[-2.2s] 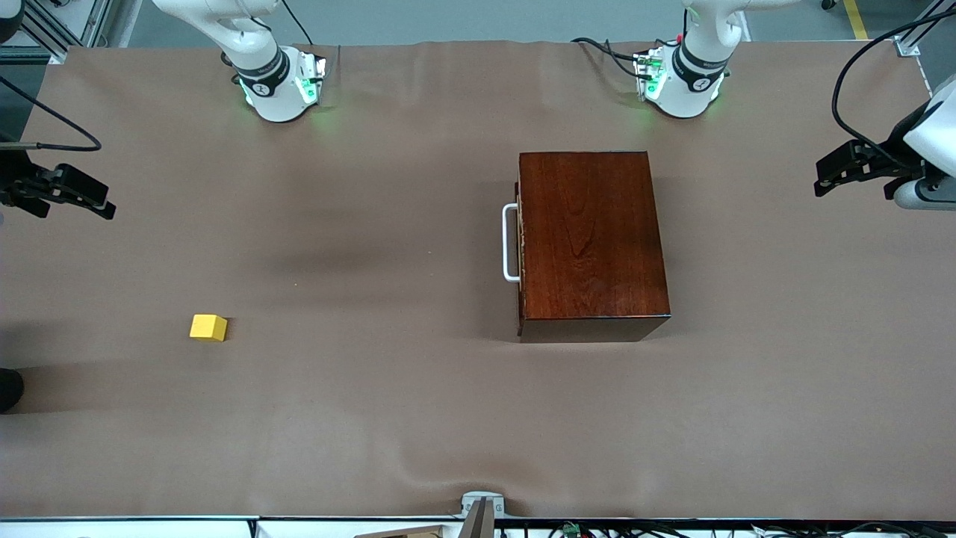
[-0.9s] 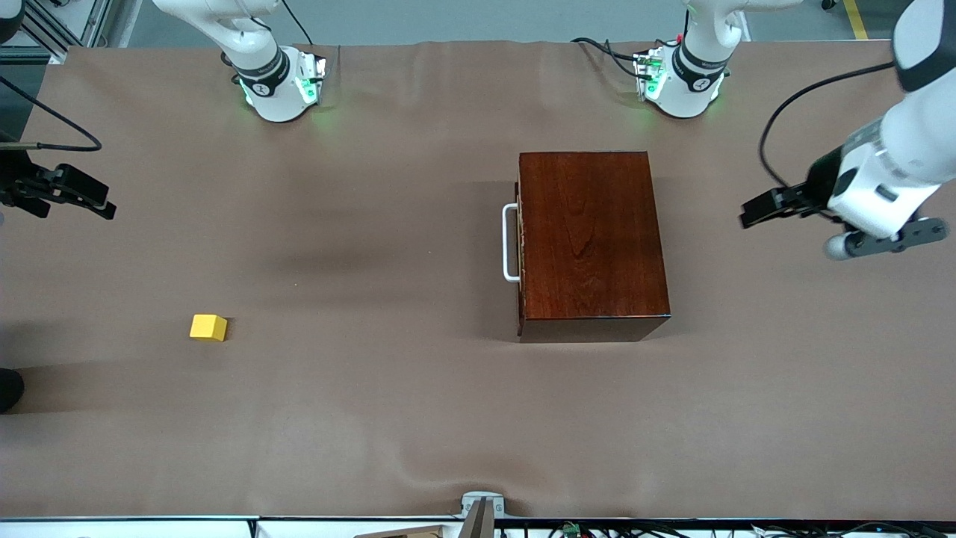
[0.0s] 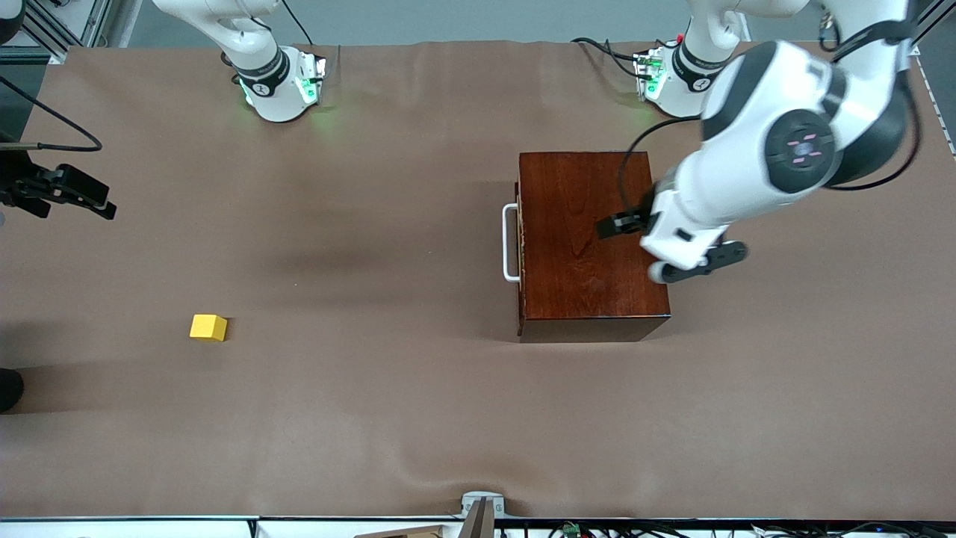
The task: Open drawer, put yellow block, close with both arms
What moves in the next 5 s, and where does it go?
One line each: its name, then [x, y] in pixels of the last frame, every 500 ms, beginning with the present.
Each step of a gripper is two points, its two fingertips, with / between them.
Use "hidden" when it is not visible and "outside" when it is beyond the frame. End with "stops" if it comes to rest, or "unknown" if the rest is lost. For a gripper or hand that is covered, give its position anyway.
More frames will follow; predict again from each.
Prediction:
wooden drawer with white handle: [575, 245] [575, 245] [575, 245] [575, 245] [575, 245] [575, 245] [575, 245] [575, 245] [575, 245] [565, 245] [553, 245]
robot's left gripper: [603, 232]/[652, 217] [548, 237]/[596, 222] [510, 244]/[556, 229] [482, 240]/[528, 228] [466, 246]/[509, 235] [461, 248]/[503, 238] [470, 246]/[510, 236] [473, 249]/[511, 238] [469, 251]/[508, 241] [460, 256]/[500, 245] [442, 258]/[483, 248]

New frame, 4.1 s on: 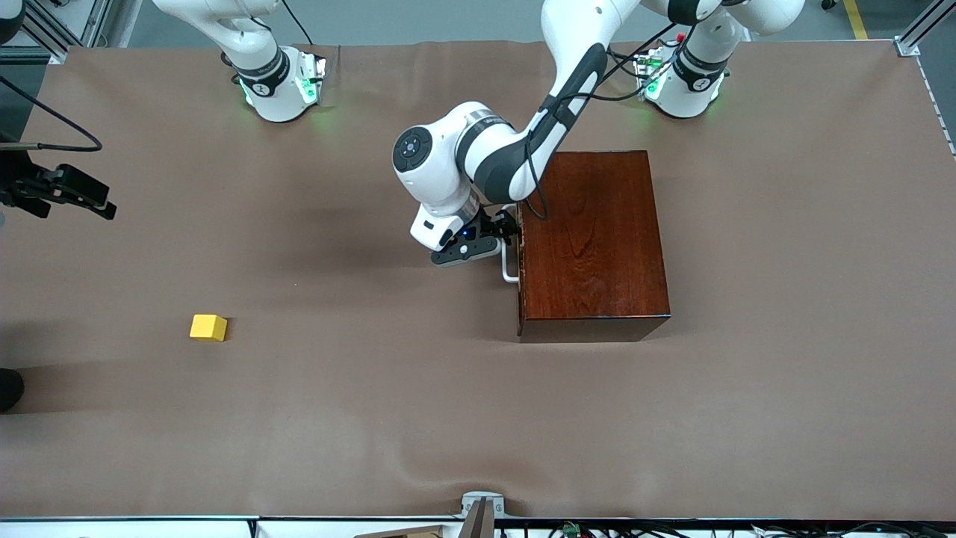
wooden drawer with white handle: [575, 245] [563, 245] [550, 245] [539, 245] [533, 245] [526, 245] [523, 245] stops
robot's left gripper: [468, 252]/[507, 242] [457, 257]/[497, 246] [438, 257]/[478, 248] [427, 255]/[468, 247] [423, 255]/[464, 246] [416, 255]/[457, 246] [408, 252]/[450, 246] [408, 252]/[449, 246] [407, 248]/[450, 241] [412, 245]/[457, 236] [463, 247]/[512, 231]
robot's right gripper: [50, 212]/[111, 214] [50, 212]/[111, 214] [50, 212]/[111, 214] [50, 212]/[111, 214] [51, 212]/[111, 214] [51, 212]/[111, 214] [51, 212]/[112, 213] [49, 212]/[110, 214] [43, 212]/[105, 213] [25, 212]/[89, 210] [31, 233]/[91, 230]

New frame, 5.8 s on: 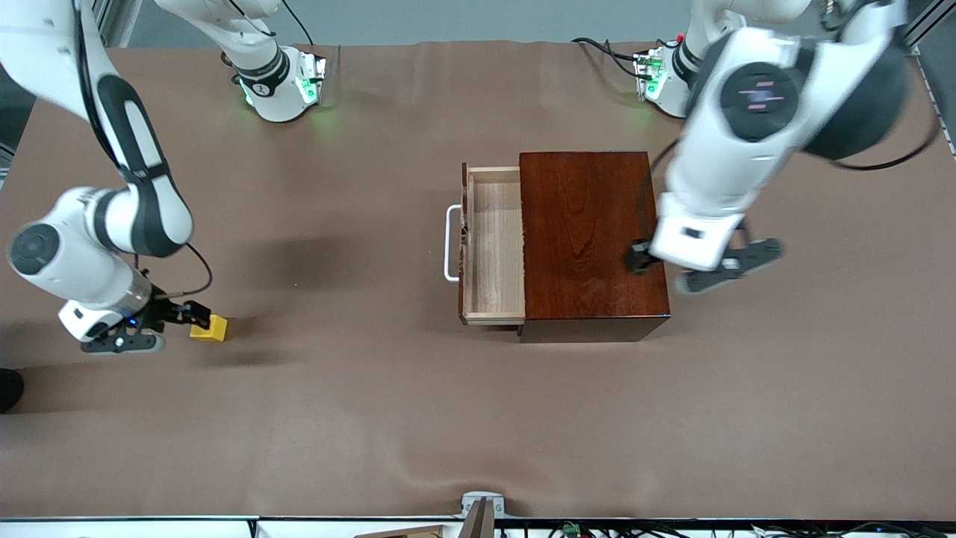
yellow block: [209, 327] [209, 328] [208, 328] [197, 316] [177, 294] [320, 257] [443, 232] [488, 242] [490, 256] [489, 264] [488, 267]
robot's left gripper: [640, 272]/[692, 250] [748, 253]/[801, 234] [815, 232]/[874, 220] [858, 212]/[919, 206] [847, 198]/[907, 196] stops
robot's right gripper: [162, 328]/[204, 325] [180, 333]/[220, 331] [192, 331]/[219, 330] [184, 334]/[207, 332] [158, 298]/[188, 295] [301, 264]/[332, 262] [448, 233]/[477, 232] [467, 253]/[494, 252] [472, 262]/[498, 262] [471, 263]/[504, 263] [461, 255]/[507, 255]

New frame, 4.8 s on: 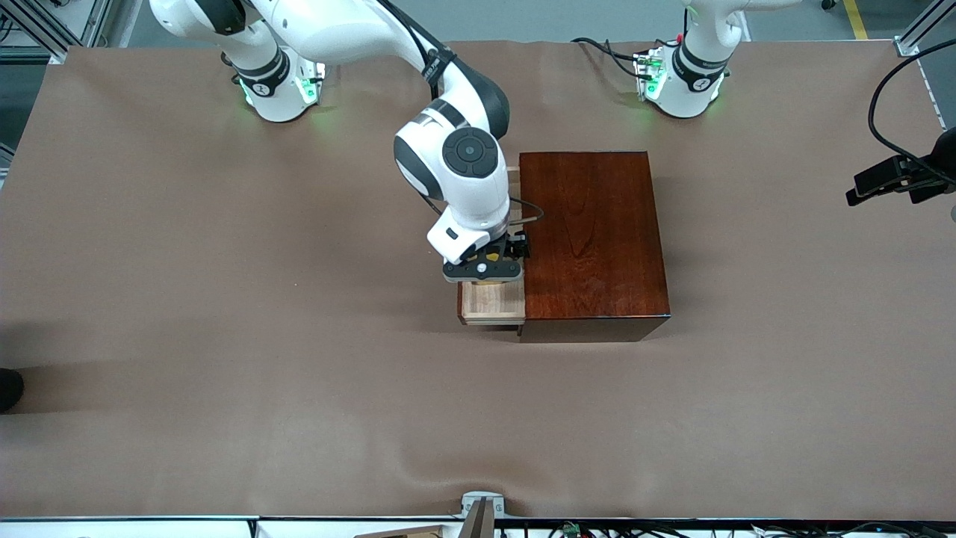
robot's left gripper: [851, 200]/[910, 198] [850, 201]/[909, 198] [799, 211]/[854, 203] [740, 218]/[793, 203] [665, 221]/[716, 200] [576, 225]/[622, 198] [501, 229]/[539, 198] [455, 232]/[480, 197] [432, 243]/[439, 205] [443, 254]/[442, 215] [452, 252]/[452, 213]
robot's right gripper: [467, 261]/[512, 261] [415, 236]/[467, 239] [236, 250]/[294, 254] [83, 237]/[143, 240] [45, 214]/[106, 216] stops

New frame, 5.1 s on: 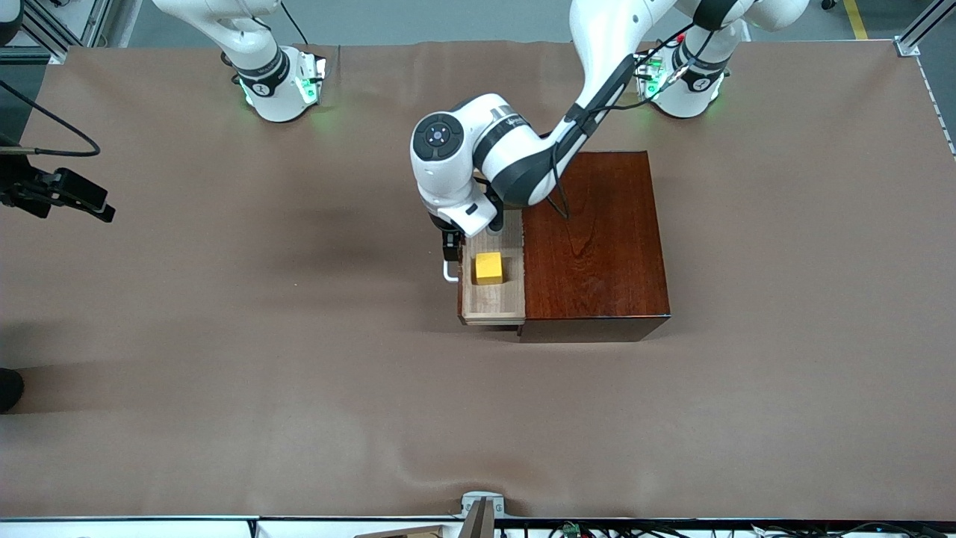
yellow block: [488, 267] [505, 269] [528, 268] hidden hidden hidden hidden hidden hidden hidden hidden
wooden drawer with white handle: [518, 245] [537, 245] [563, 245] [575, 245] stops
robot's left gripper: [453, 253]/[453, 214] [468, 256]/[467, 215] [496, 254]/[493, 213] [516, 254]/[510, 213] [513, 249]/[507, 208] [513, 245]/[510, 200] [610, 295]/[612, 245] [725, 297]/[736, 245] [805, 268]/[827, 219] [789, 230]/[831, 199] [778, 210]/[832, 197]

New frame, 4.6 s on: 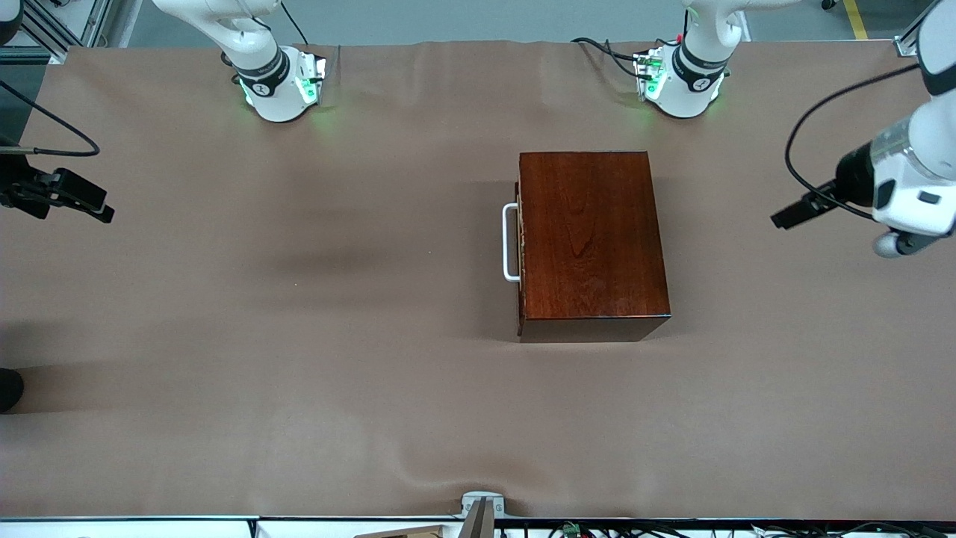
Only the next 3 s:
robot's left gripper: [776, 221]/[823, 195] [785, 208]/[840, 199] [798, 192]/[864, 187] [821, 159]/[889, 158] [812, 161]/[879, 162] [812, 165]/[878, 166] [813, 169]/[879, 171]

